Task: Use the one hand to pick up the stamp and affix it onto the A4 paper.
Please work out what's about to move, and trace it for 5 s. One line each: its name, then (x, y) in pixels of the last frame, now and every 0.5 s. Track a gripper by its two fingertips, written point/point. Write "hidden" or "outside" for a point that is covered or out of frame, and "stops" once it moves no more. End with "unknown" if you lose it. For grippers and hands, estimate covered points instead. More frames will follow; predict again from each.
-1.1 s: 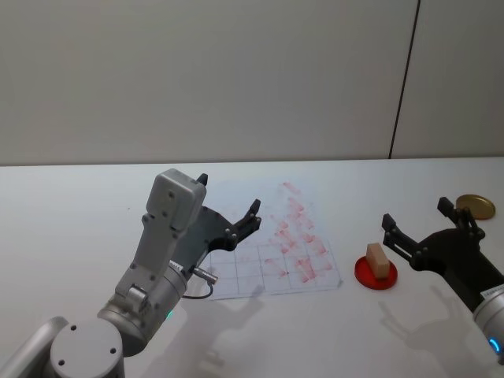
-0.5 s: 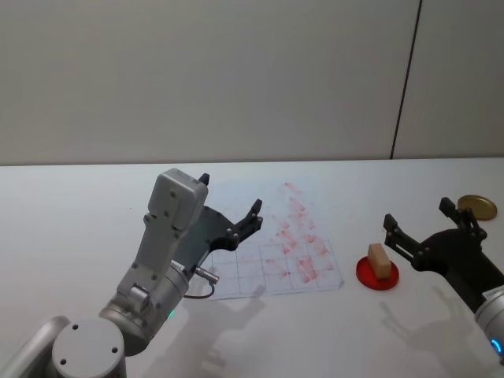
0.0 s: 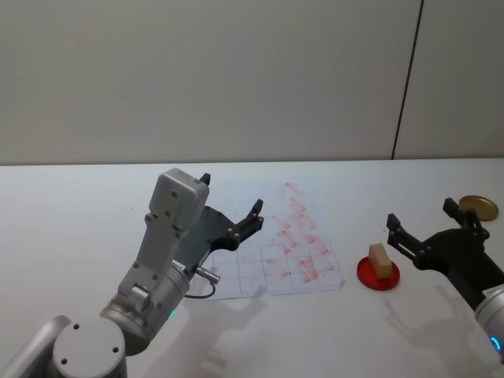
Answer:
wooden stamp block: (378, 261) (378, 261) (378, 261) (378, 261) (379, 261) (379, 261) (376, 249) (370, 228) (356, 216) (332, 225) (316, 243)
robot's right gripper: (389, 221)/(441, 205) (392, 227)/(444, 215) (374, 244)/(423, 232) (364, 254)/(406, 244) (372, 257)/(393, 252) (378, 260)/(389, 257) (375, 262)/(385, 260) (369, 241)/(380, 238) (353, 207)/(364, 204) (325, 225)/(334, 221) (311, 240)/(320, 236)

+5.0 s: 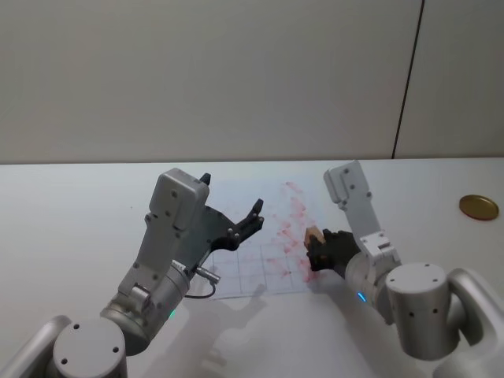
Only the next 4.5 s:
wooden stamp block: (316, 243) (311, 241) (306, 239) (302, 238) (339, 196) (366, 181) (378, 208) (376, 241) (369, 257) (369, 257)
robot's right gripper: (311, 240)/(320, 236) (299, 246)/(308, 242) (294, 251)/(303, 247) (298, 241)/(307, 237) (330, 191)/(340, 188) (364, 173)/(375, 171) (376, 206)/(387, 204) (370, 242)/(381, 240) (357, 259)/(376, 255) (347, 243)/(388, 233)

